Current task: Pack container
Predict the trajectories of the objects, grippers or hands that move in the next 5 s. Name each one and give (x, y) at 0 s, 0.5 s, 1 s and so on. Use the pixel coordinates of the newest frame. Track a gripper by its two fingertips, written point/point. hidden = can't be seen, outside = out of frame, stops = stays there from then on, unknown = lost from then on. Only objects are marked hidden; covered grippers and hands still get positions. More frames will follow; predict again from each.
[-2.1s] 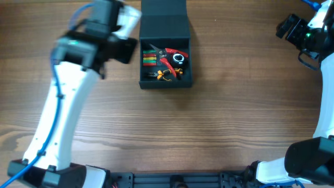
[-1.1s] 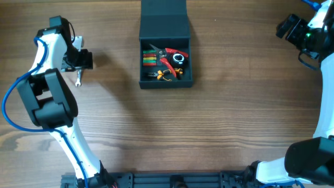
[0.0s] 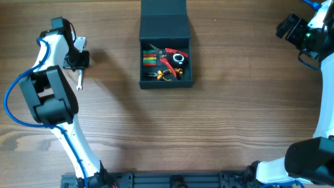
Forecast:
small silver wrench: (81, 75) (87, 58) hidden hidden (164, 75) stops
robot's left gripper: (83, 69)/(84, 69) (92, 48)/(92, 48) (176, 55)/(176, 55) (170, 66)/(170, 71) (162, 38)/(171, 49) (60, 50)/(86, 44) (61, 51)/(90, 39) (122, 48)/(122, 48) (131, 43)/(131, 43) (144, 38)/(144, 38) (149, 27)/(149, 27)
robot's right gripper: (278, 27)/(301, 41) (278, 27)/(301, 41) (278, 27)/(301, 41) (278, 27)/(301, 41) (278, 27)/(301, 41) (279, 24)/(302, 39) (285, 11)/(307, 28) (230, 33)/(230, 33) (201, 37)/(201, 37) (194, 42)/(194, 42) (186, 26)/(186, 26)

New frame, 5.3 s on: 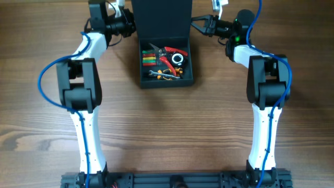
dark box with hinged lid: (164, 43) (168, 53) (166, 63) stops
robot's left gripper: (147, 18)/(147, 18) (153, 17)/(153, 17) (141, 44)/(141, 44) (131, 52)/(132, 52) (148, 68)/(148, 68) (147, 65)/(149, 65) (68, 51)/(99, 42) (58, 57)/(90, 47) stops
robot's right gripper: (189, 21)/(189, 21) (190, 12)/(190, 12) (214, 40)/(215, 40) (213, 49)/(213, 49) (189, 70)/(189, 70) (189, 70)/(189, 70) (261, 29)/(267, 28) (250, 34)/(283, 33) (251, 34)/(284, 34) (248, 88)/(278, 88) (245, 96)/(274, 98)

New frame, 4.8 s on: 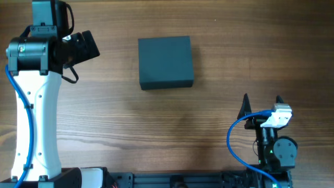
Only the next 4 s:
robot's left gripper: (59, 57)/(90, 47) (59, 57)/(90, 47) (58, 57)/(90, 47) (43, 76)/(74, 61) (74, 103)/(97, 92) (77, 107)/(99, 97) stops

